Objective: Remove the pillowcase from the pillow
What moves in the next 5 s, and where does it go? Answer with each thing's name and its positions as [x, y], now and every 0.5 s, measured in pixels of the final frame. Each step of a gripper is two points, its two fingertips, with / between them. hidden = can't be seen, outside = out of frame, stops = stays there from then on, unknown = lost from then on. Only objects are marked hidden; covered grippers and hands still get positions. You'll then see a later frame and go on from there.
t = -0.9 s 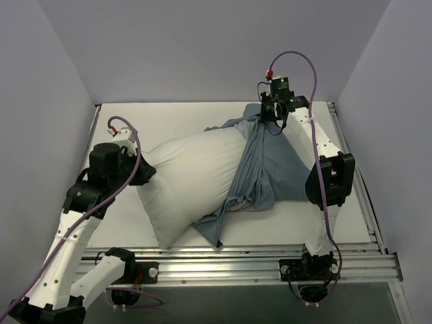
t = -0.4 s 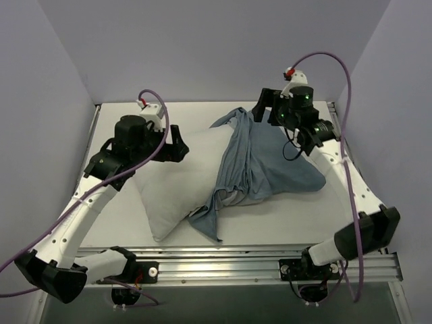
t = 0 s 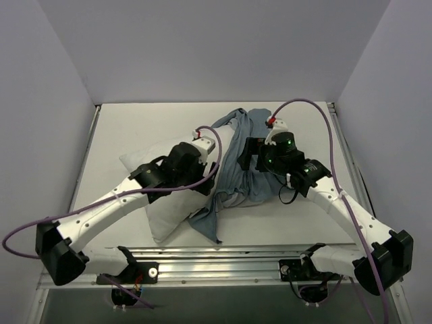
white pillow: [205, 171] [205, 169] [201, 167] [191, 167] [183, 170] [135, 147] [111, 132] [150, 155] [156, 153] stops
blue-gray pillowcase: [257, 164] [257, 161] [253, 157] [248, 153] [260, 162] [293, 144] [316, 107] [286, 156] [289, 160] stops
robot's left gripper: [192, 172]/[213, 183] [204, 177]/[209, 179] [194, 166]/[194, 166] [170, 146]/[170, 146] [152, 161]/[152, 161] [125, 119]/[125, 119] [122, 108]/[122, 108] [142, 163]/[142, 163] [149, 159]/[166, 149] [71, 126]/[101, 119] outside/[35, 175]
robot's right gripper: [239, 159]/[262, 159] [234, 179]/[257, 179] [255, 170]/[256, 171] [285, 128]/[286, 129] [310, 135]/[311, 136] [348, 94]/[349, 95] [296, 77]/[297, 78] [266, 184]/[267, 184] [290, 165]/[310, 177] [347, 114]/[379, 130] [374, 143]/[412, 159]

